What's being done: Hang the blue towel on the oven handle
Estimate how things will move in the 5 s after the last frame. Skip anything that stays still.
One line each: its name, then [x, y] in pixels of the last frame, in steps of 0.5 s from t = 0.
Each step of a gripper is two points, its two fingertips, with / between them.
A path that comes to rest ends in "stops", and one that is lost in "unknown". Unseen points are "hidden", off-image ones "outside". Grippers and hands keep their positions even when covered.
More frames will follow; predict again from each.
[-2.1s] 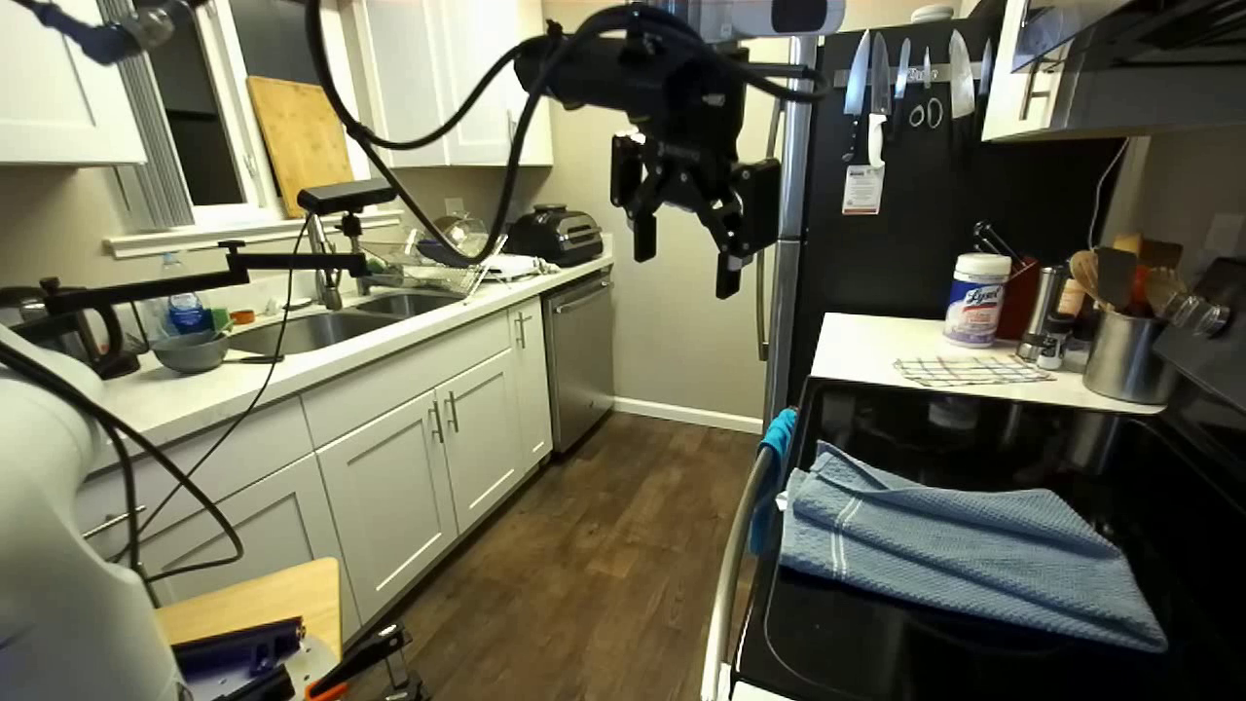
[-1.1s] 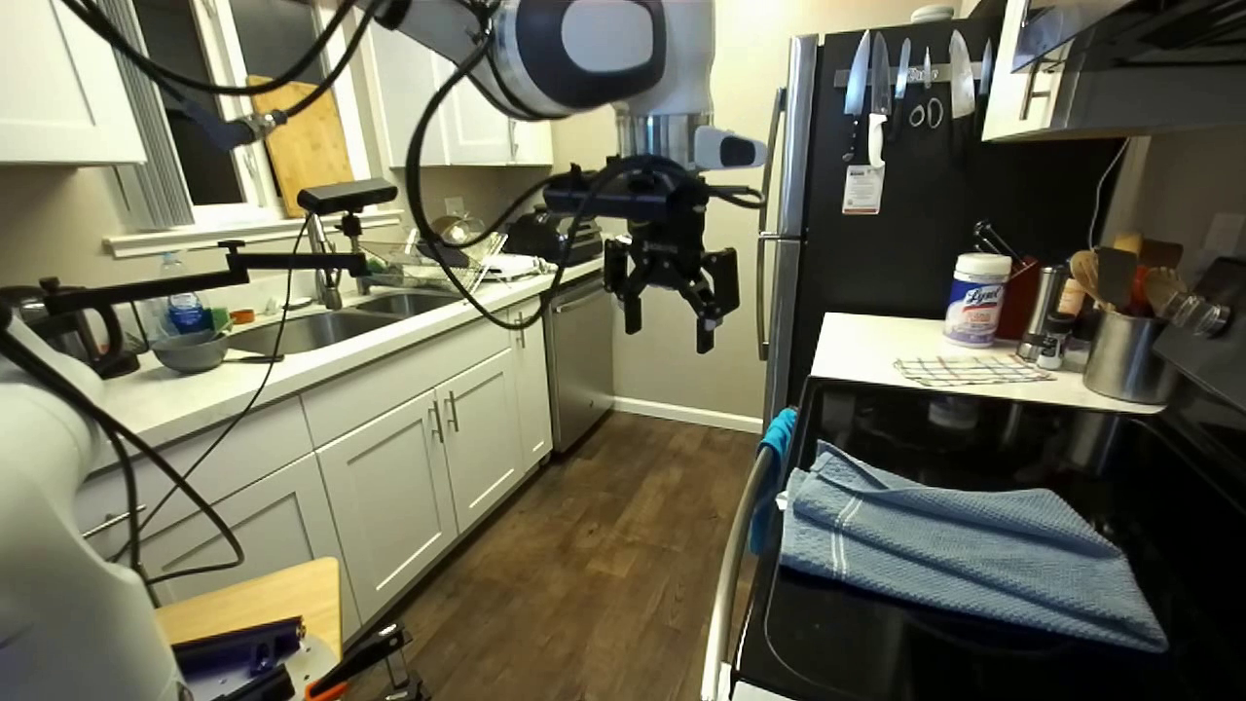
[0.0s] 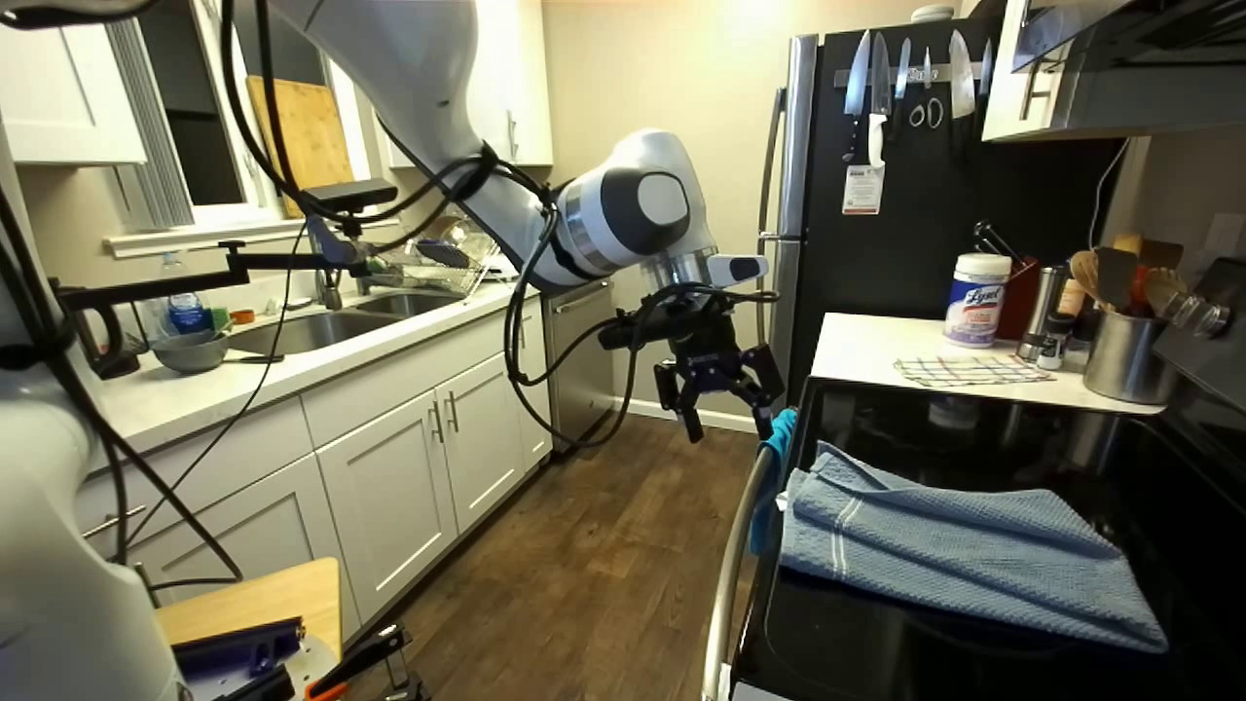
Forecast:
gripper: [764, 438]/[701, 440] [785, 411]/[725, 418] [793, 411]/[732, 417] [795, 426]/[736, 431] [829, 444]/[770, 452] [850, 449]/[791, 461] [858, 465]/[799, 476] [865, 468]/[806, 481] [864, 468]/[805, 481] [863, 471]/[804, 484] [871, 477]/[811, 491]

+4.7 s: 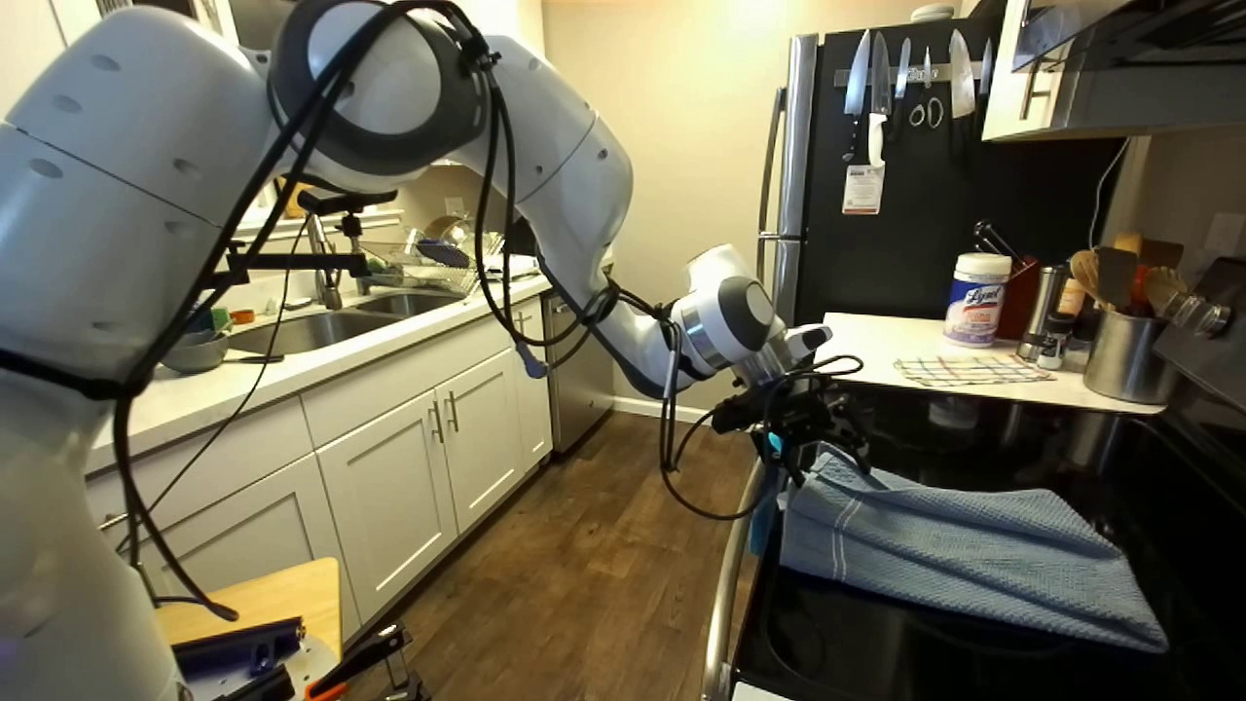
blue towel with white stripes: [964, 547] [975, 551] [984, 554] stops
gripper: [865, 472]/[805, 485] [876, 480]/[815, 494] [894, 484]/[831, 499] [902, 478]/[839, 497] [907, 473]/[844, 492] [913, 465]/[851, 486] [911, 466]/[848, 486] [912, 464]/[854, 482] [894, 477]/[867, 485] [892, 476]/[862, 484] [894, 465]/[837, 481]

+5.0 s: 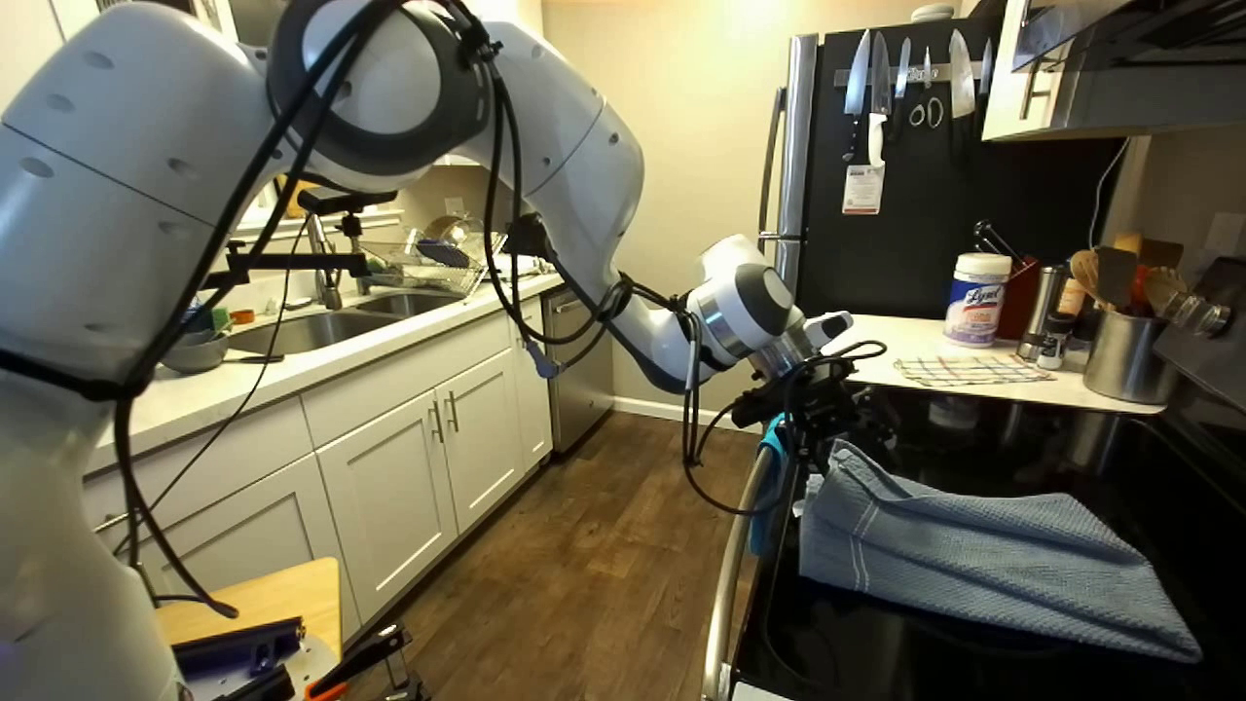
blue towel with white stripes: [987, 555] [987, 555] [987, 555] [987, 555] [988, 556] [989, 559] [990, 556] [994, 530] [975, 456] [941, 392] [888, 341]
gripper: [894, 465]/[837, 481] [889, 463]/[827, 479] [891, 465]/[829, 481] [910, 475]/[845, 490] [909, 481]/[856, 493] [895, 490]/[874, 494] [887, 488]/[883, 489] [931, 396]/[927, 398] [968, 239]/[964, 242] [970, 128]/[965, 132] [890, 82]/[887, 87]

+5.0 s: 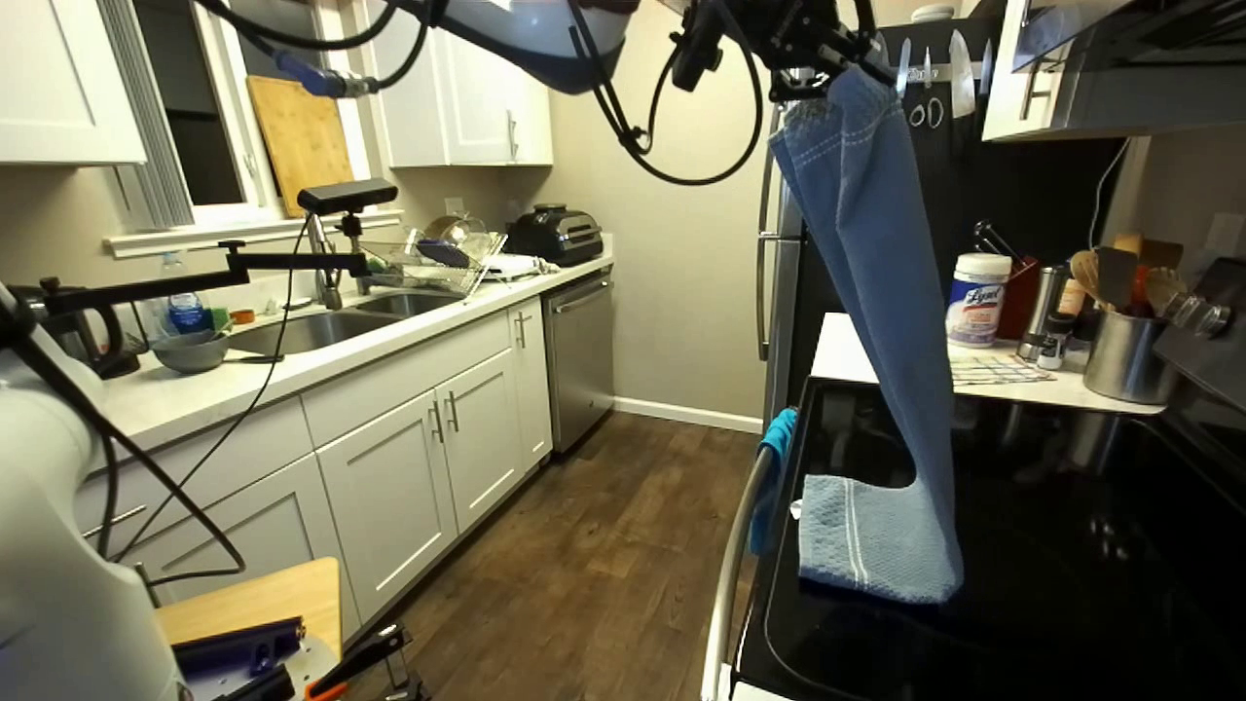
blue towel with white stripes: [888, 341] [822, 273] [771, 250] [763, 256] [778, 270] [793, 283] [798, 324] [783, 369] [764, 401] [743, 423] [720, 442]
gripper: [890, 82]/[887, 87] outside outside outside outside [841, 43]/[838, 48] [858, 114]/[855, 118] [830, 185]/[827, 188] [788, 240]/[785, 243] [739, 298]/[736, 300] [661, 326]/[658, 327]

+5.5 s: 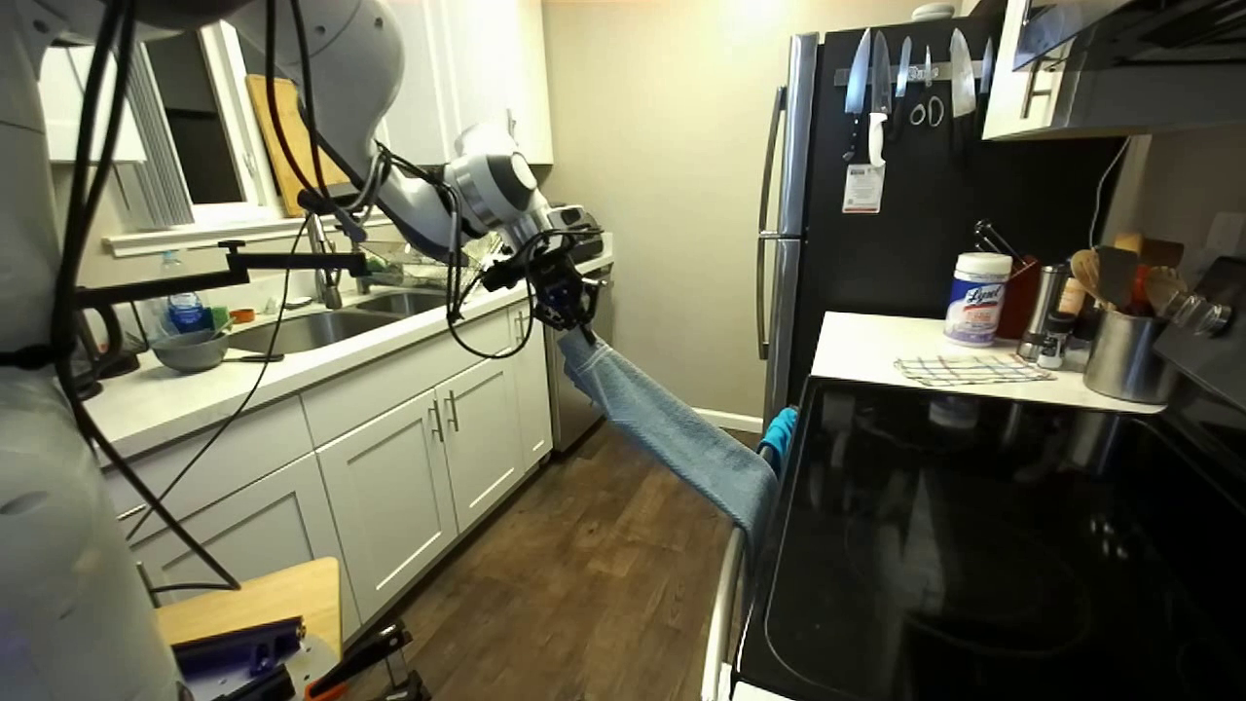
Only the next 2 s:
blue towel with white stripes: [695, 463] [689, 482] [697, 504] [713, 518] [750, 532]
gripper: [594, 343]/[591, 344] [582, 387]/[579, 388] [618, 418]/[615, 418] [629, 420]/[610, 424] [644, 409]/[605, 416]

